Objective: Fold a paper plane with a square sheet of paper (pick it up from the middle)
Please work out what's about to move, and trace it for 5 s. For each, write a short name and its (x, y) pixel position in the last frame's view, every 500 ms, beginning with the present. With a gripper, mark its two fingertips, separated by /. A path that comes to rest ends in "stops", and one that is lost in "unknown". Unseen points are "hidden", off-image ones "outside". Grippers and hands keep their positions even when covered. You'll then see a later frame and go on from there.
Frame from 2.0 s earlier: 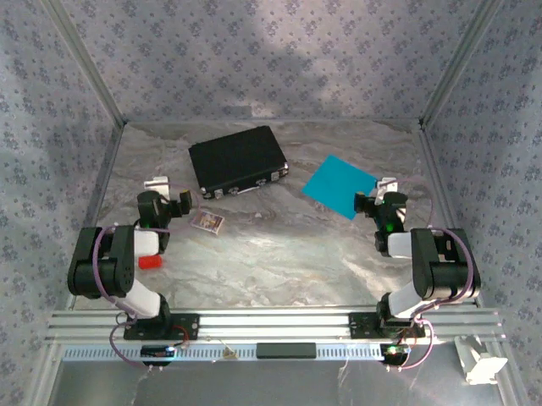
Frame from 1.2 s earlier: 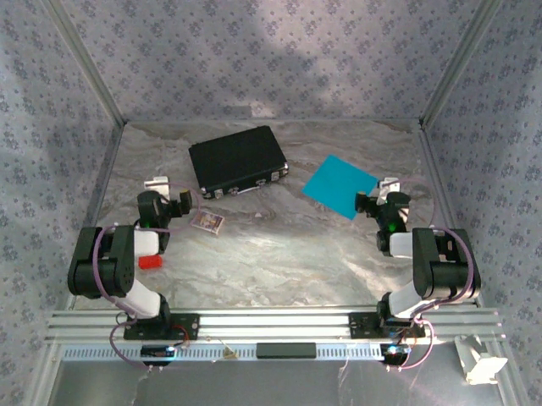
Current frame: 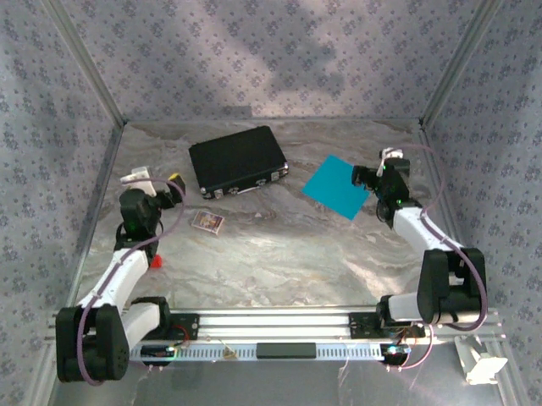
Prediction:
blue square paper sheet: (340, 186) (340, 186) (340, 186) (325, 204) (311, 221) (305, 229) (295, 233) (290, 237) (284, 239) stops
robot's left gripper: (145, 184)/(174, 176) (171, 193)/(191, 178) (218, 215)/(241, 207) (219, 211)/(243, 204) (215, 215)/(240, 208) (216, 215)/(241, 209) (217, 217)/(241, 211) (229, 223)/(253, 219) (243, 224)/(264, 222) (256, 224)/(275, 223) (273, 232)/(290, 234)
robot's right gripper: (361, 169)/(390, 174) (336, 177)/(357, 191) (325, 181)/(344, 195) (317, 199)/(337, 211) (290, 233)/(313, 238) (296, 223)/(318, 229) (288, 229)/(309, 234) (282, 233)/(303, 237) (283, 233)/(301, 239) (291, 222)/(310, 230) (320, 221)/(342, 235)

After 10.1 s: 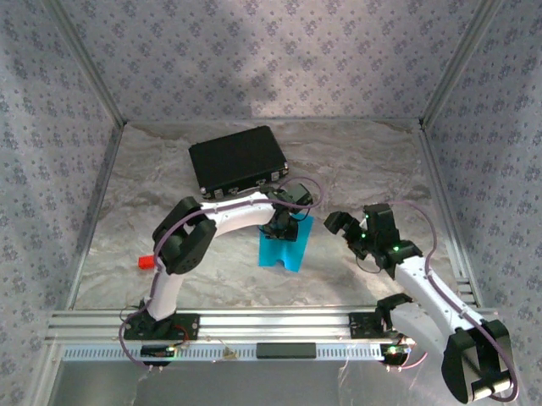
blue square paper sheet: (285, 239) (295, 230) (300, 228) (302, 230) (303, 233) (300, 237) (299, 239) (300, 239) (300, 239) (298, 239) (295, 239)
robot's left gripper: (277, 236)/(289, 237) (287, 227)/(297, 227) (294, 224)/(301, 220) (296, 228)/(303, 223) (294, 234)/(301, 229) (291, 238)/(298, 233) (288, 241)/(296, 236) (288, 240)/(298, 234) (283, 240)/(298, 234) (281, 240)/(296, 235) (280, 240)/(292, 236)
robot's right gripper: (328, 222)/(346, 240) (337, 218)/(352, 236) (337, 216)/(352, 230) (328, 220)/(343, 234) (327, 221)/(342, 234) (326, 221)/(341, 235) (324, 223)/(340, 236) (323, 224)/(339, 238) (321, 225)/(337, 239) stops

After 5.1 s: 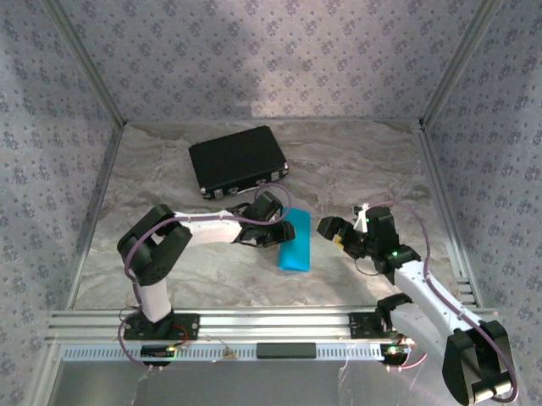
robot's right gripper: (317, 227)/(335, 240) (316, 227)/(333, 239) (315, 228)/(333, 240) (314, 229)/(332, 242) (314, 229)/(332, 242) (314, 229)/(332, 242) (312, 235)/(322, 241) (304, 240)/(307, 242) (302, 245)/(303, 246) stops

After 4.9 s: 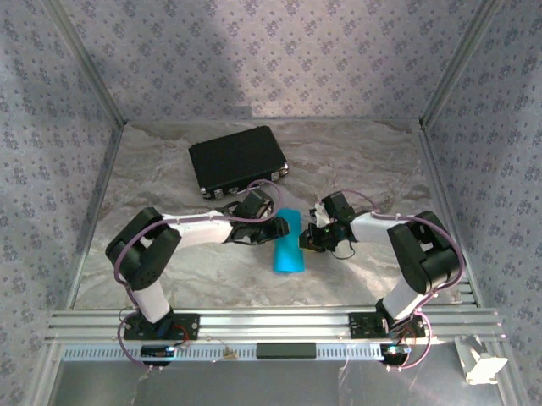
robot's right gripper: (299, 246)/(301, 247) (298, 246)/(301, 247) (305, 225)/(312, 228) (315, 233)/(322, 236) (315, 235)/(323, 239) (315, 235)/(323, 239) (315, 235)/(323, 239) (315, 235)/(323, 239) (315, 236)/(324, 241) (315, 236)/(324, 241) (313, 241)/(317, 243)

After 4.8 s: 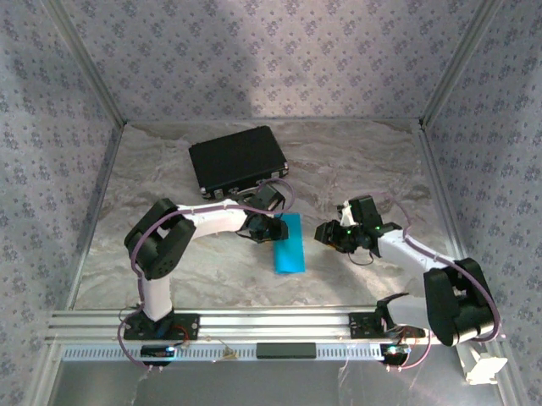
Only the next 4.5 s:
robot's right gripper: (315, 237)/(323, 242) (303, 240)/(304, 240) (320, 234)/(321, 234) (321, 237)/(322, 238) (320, 237)/(321, 238) (320, 237)/(321, 238) (319, 238)/(320, 239) (311, 241)/(312, 242) (297, 240)/(298, 240) (294, 241)/(294, 241)

